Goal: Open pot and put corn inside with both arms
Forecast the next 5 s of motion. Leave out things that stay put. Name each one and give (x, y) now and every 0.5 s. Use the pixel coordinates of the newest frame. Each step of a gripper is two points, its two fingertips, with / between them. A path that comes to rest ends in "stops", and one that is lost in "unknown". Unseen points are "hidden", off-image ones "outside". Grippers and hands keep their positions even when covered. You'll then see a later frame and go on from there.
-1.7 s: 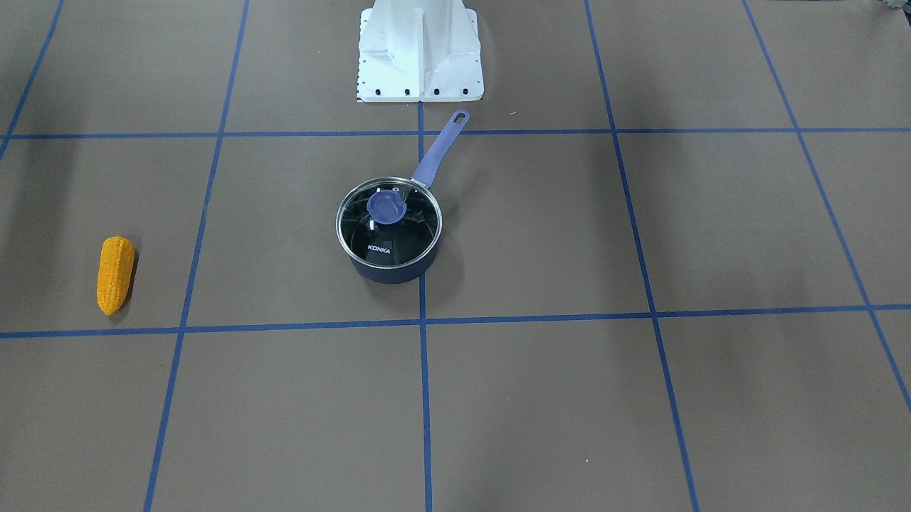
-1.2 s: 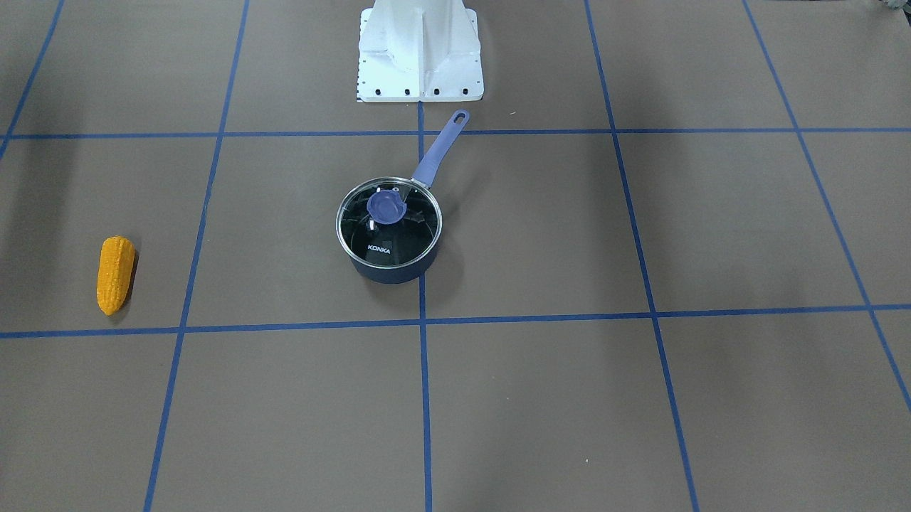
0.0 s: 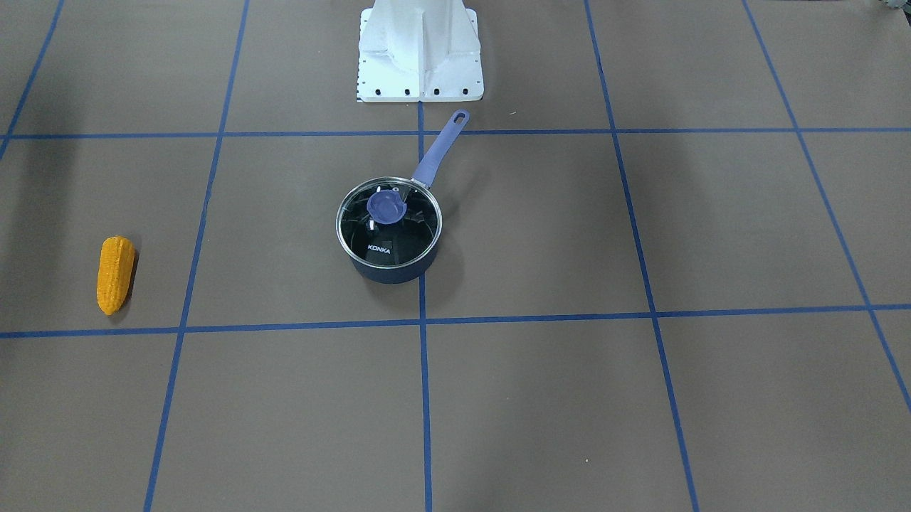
glass lid with blue knob: (389, 219) (389, 219) (389, 219) (389, 219) (389, 219) (389, 219) (389, 219) (387, 220) (386, 222) (396, 212) (495, 198)
robot's left gripper: outside (863, 218)/(797, 195) (656, 217)/(596, 202) (516, 207)/(457, 203) (423, 212)/(365, 218) (413, 210)/(357, 218) (410, 207)/(356, 213) (410, 208)/(360, 215) (404, 213)/(367, 217) (412, 199)/(372, 200) (531, 182)/(491, 178)

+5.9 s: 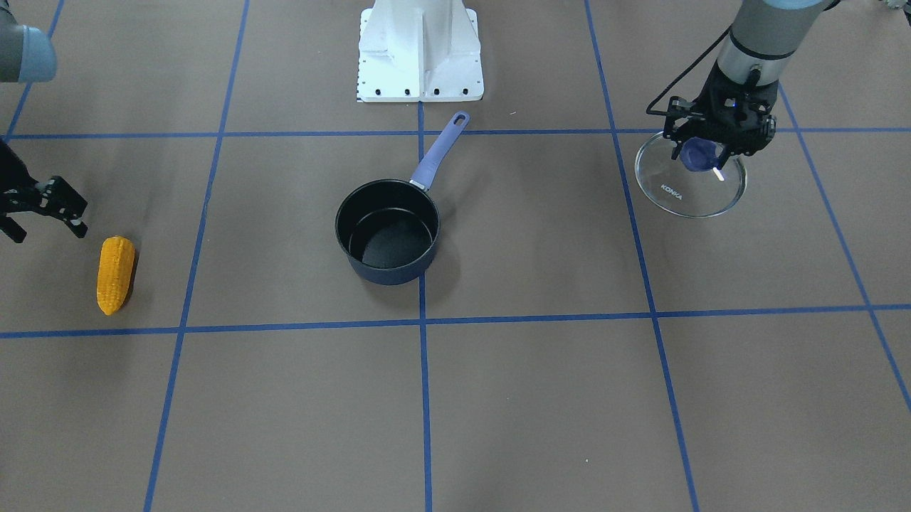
glass lid with blue knob: (690, 172) (703, 186) (716, 200) (716, 215) (711, 222) stops
yellow corn cob: (115, 274) (115, 274) (115, 274) (115, 274) (115, 274) (115, 274) (118, 273) (121, 272) (165, 264) (249, 248) (321, 234)
robot's left gripper: (716, 167)/(677, 158) (748, 173)/(711, 163) (748, 200)/(714, 191) (740, 214)/(707, 205) (745, 219)/(697, 205) (753, 213)/(705, 196) (793, 216)/(742, 196) (800, 217)/(748, 197) (800, 217)/(748, 197) (861, 212)/(804, 196) outside
robot's right gripper: (84, 236)/(27, 240) (130, 253)/(75, 258) (138, 262)/(82, 269) (132, 261)/(76, 269) (132, 263)/(76, 270) (140, 268)/(85, 275) (129, 275)/(76, 280) (129, 278)/(105, 281) (160, 267)/(136, 271) (257, 258)/(233, 259) (349, 232)/(327, 233)

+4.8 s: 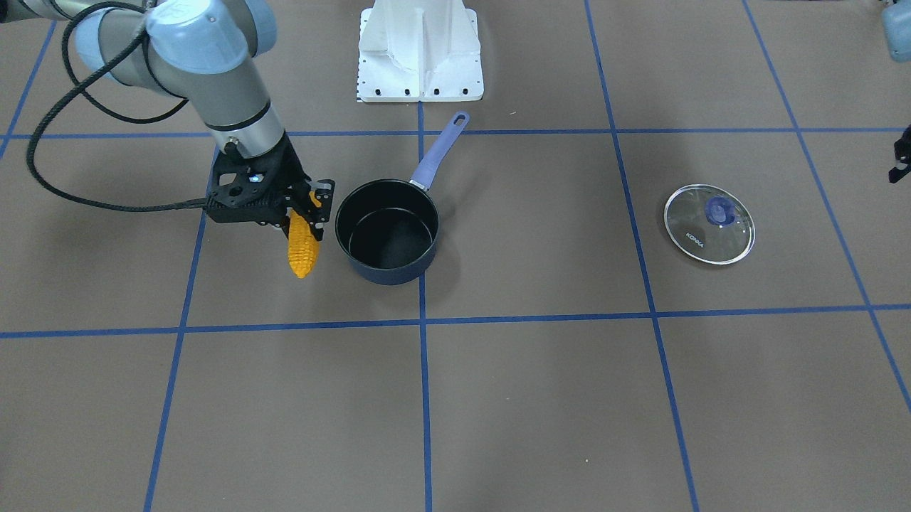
yellow corn cob: (303, 238) (351, 229) (394, 224) (399, 236) (387, 234) (379, 233) stops
robot's left gripper: outside/(892, 180) outside outside outside outside outside outside outside outside outside outside
robot's right gripper: (319, 241)/(296, 242) (392, 226)/(370, 226) (407, 226)/(385, 226) (413, 231)/(362, 229) (328, 272)/(267, 271) (120, 309)/(44, 319) outside outside outside stops

